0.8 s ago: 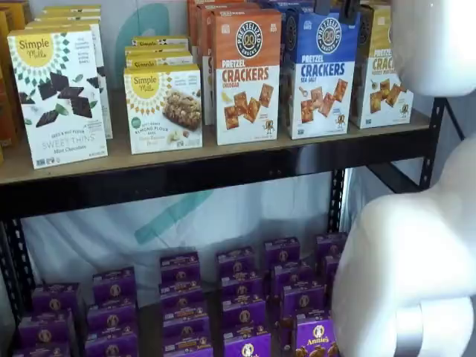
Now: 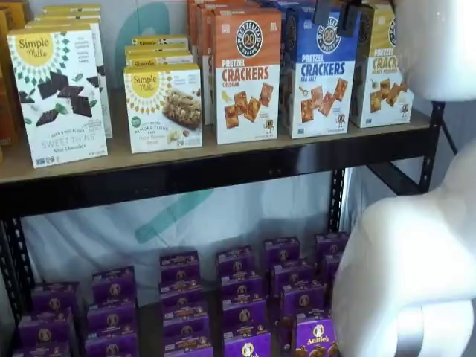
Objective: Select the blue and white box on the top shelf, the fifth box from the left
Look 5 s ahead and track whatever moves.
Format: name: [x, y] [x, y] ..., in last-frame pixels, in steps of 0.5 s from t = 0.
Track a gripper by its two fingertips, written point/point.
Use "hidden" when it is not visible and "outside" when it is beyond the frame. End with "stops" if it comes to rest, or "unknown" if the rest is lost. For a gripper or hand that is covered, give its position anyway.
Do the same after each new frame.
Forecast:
robot gripper: [320, 24]/[344, 36] outside outside [315, 3]/[332, 15] [314, 7]/[330, 19] [314, 8]/[329, 21] [314, 11]/[330, 23] [315, 13]/[331, 26] [316, 15]/[332, 29] [317, 17]/[334, 30] [318, 20]/[335, 33]

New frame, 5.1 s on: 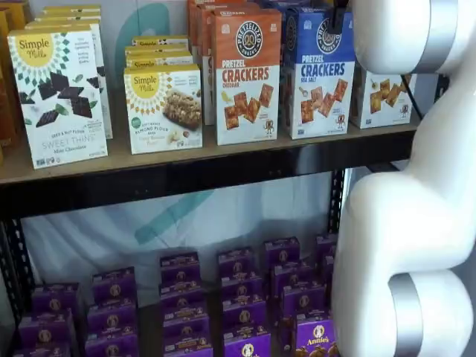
blue and white pretzel crackers box: [321, 73] [321, 73] [321, 73] [322, 73] [324, 72] [326, 71] [328, 69] [336, 84] [344, 102] [351, 122] [353, 151]
robot gripper: [318, 20]/[335, 33] [317, 24]/[334, 38] [317, 27]/[333, 41] [323, 33]/[331, 43] [326, 34]/[333, 42] [329, 32]/[336, 40] [332, 30]/[339, 38] [340, 44]/[348, 52] [349, 61]/[357, 71] [357, 81]/[365, 92] [358, 111]/[367, 122]

